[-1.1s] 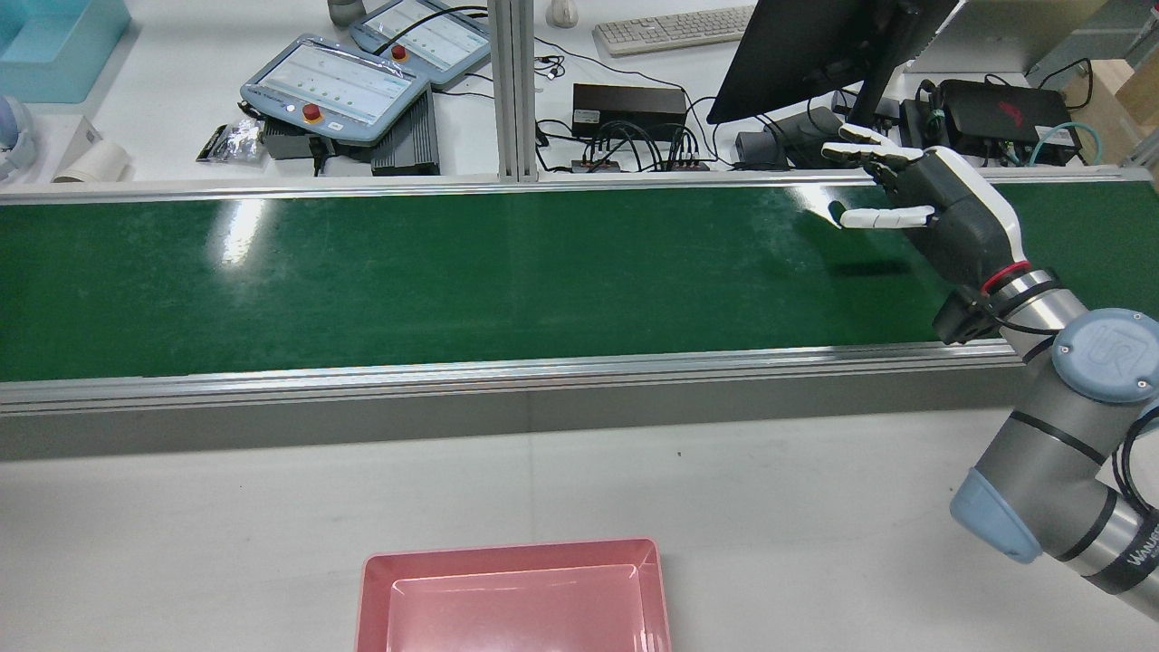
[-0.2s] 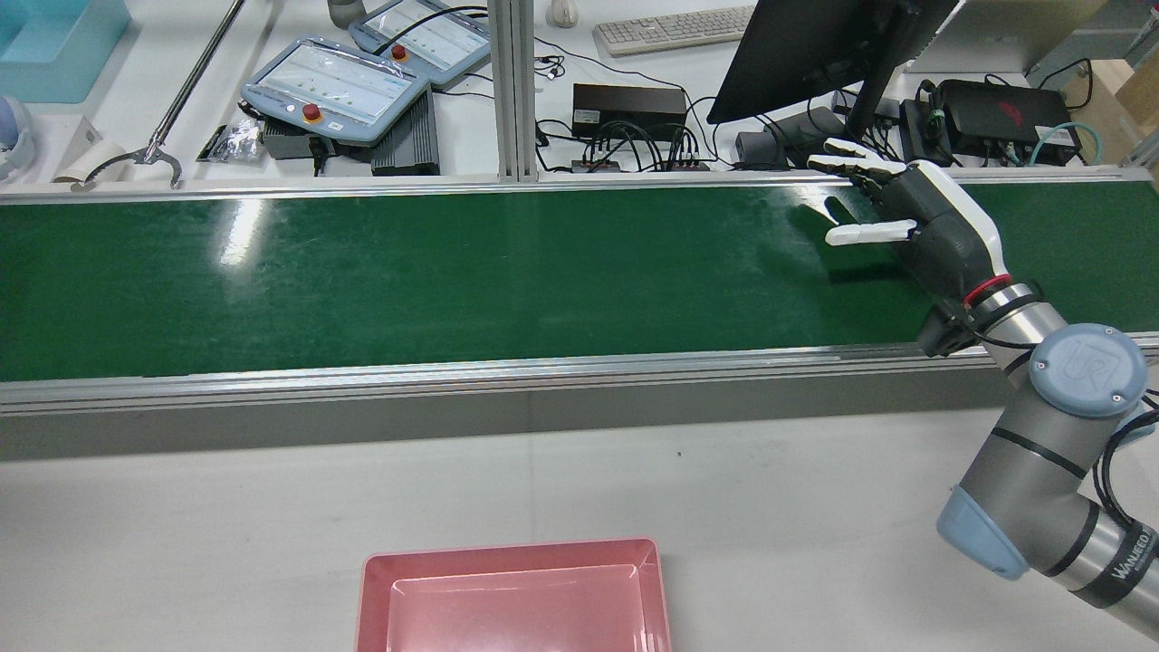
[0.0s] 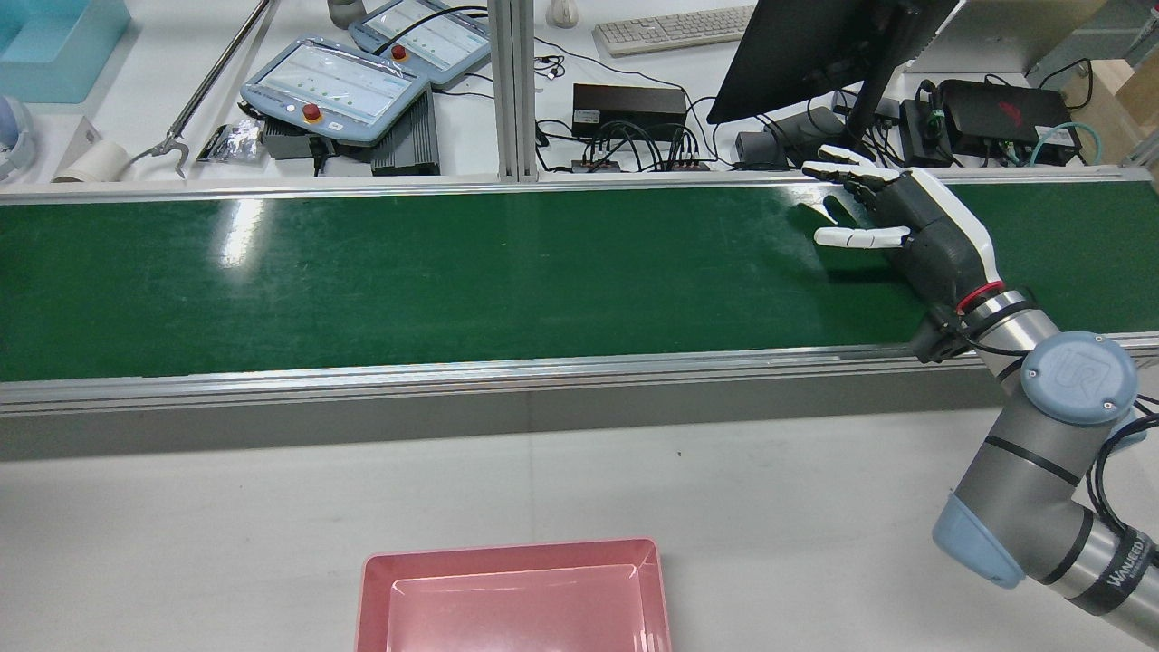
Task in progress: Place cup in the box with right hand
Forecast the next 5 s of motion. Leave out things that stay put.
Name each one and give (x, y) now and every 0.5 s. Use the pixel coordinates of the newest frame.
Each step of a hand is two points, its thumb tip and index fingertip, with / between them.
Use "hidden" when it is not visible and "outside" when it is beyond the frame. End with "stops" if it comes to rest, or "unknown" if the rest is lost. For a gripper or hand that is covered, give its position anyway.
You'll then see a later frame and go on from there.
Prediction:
light blue plastic cup: hidden (24, 244) (104, 241) (196, 238) (290, 235) (385, 232) (480, 230) (576, 228) (663, 224) (747, 223) (821, 219)
five-fingered robot hand: (817, 237)/(802, 168) (820, 247)/(799, 173) (812, 238)/(800, 171) (814, 239)/(798, 171) (815, 241)/(794, 167) (808, 239)/(792, 167) (801, 238)/(789, 168) (803, 252)/(786, 180) (796, 246)/(784, 181) (787, 247)/(779, 183) (798, 262)/(784, 184)

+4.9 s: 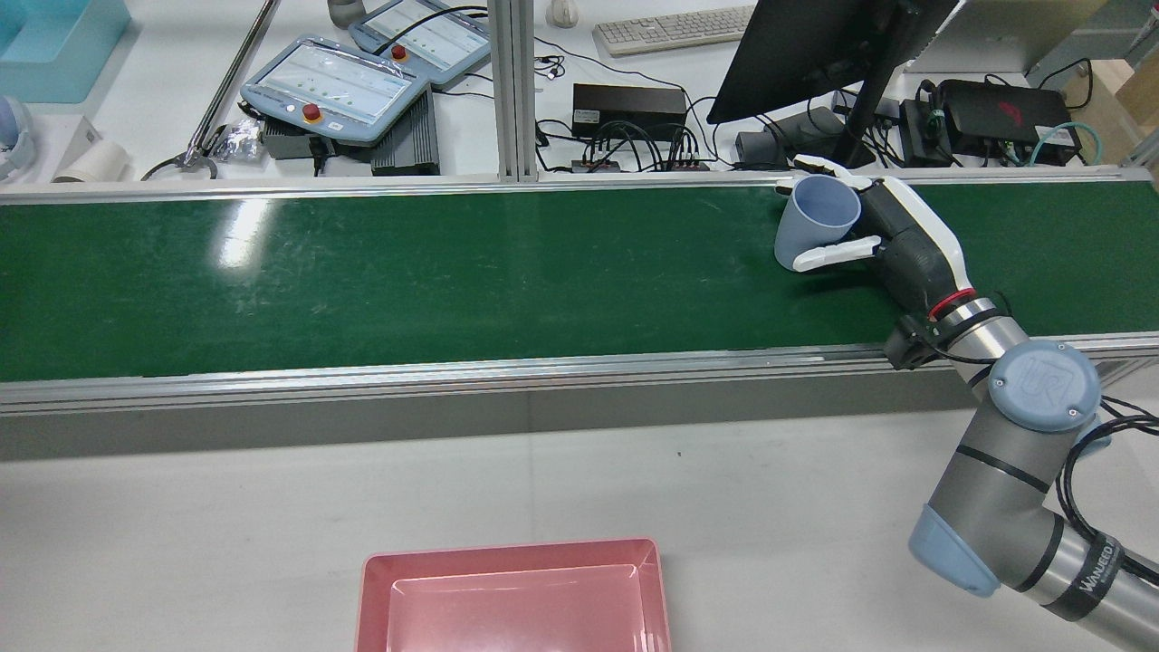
light blue plastic cup: (815, 221) (845, 214) (779, 275) (713, 336) (666, 410) (639, 495) (612, 581) (600, 608) (604, 596) stops
five-fingered robot hand: (795, 264)/(779, 187) (810, 255)/(805, 174) (754, 340)/(730, 234) (698, 424)/(656, 294) (657, 497)/(597, 362) (631, 558)/(556, 439) (605, 618)/(515, 517) (603, 632)/(520, 497) (747, 424)/(689, 311) (937, 235)/(885, 157) (1117, 167)/(1065, 103)

